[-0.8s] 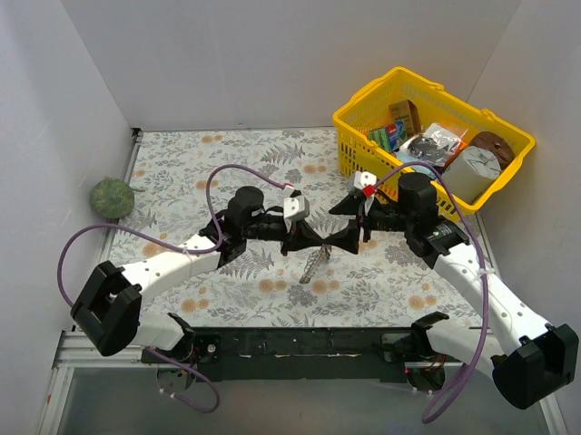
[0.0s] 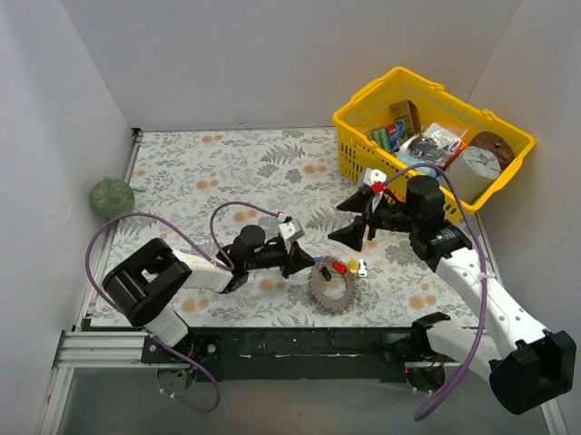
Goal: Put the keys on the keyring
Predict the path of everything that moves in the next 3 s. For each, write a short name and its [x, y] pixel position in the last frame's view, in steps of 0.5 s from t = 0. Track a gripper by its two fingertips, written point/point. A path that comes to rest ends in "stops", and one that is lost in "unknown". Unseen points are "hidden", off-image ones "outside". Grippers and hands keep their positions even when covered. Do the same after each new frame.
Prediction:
large metal keyring with colored keys: [334, 284] [325, 275] [316, 265] stops
robot's left gripper: [314, 260]/[315, 262] [308, 248]/[310, 250] [292, 223]/[307, 238] [269, 206]/[299, 218] [262, 202]/[294, 208] [257, 204]/[289, 207] [240, 227]/[271, 221]
robot's right gripper: [328, 234]/[336, 208] [328, 233]/[336, 207] [328, 233]/[337, 207] [328, 232]/[336, 204] [327, 233]/[335, 205] [329, 241]/[339, 215] [341, 242]/[361, 225]

